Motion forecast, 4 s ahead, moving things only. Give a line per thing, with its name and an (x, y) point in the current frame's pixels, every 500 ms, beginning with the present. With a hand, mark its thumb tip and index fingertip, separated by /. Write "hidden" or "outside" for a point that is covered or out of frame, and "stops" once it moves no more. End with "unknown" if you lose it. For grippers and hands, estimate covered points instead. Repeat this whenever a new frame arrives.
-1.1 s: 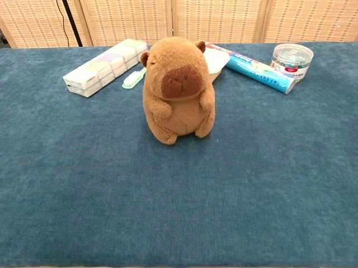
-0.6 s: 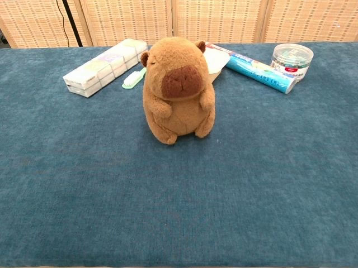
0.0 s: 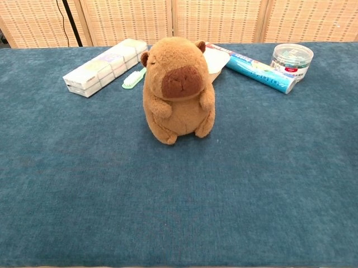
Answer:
five-fingered robot hand: outside outside outside (152, 24)/(181, 1) (127, 42)/(156, 8) (122, 62)/(148, 24) (132, 78)/(155, 39) (132, 74)/(156, 35) outside

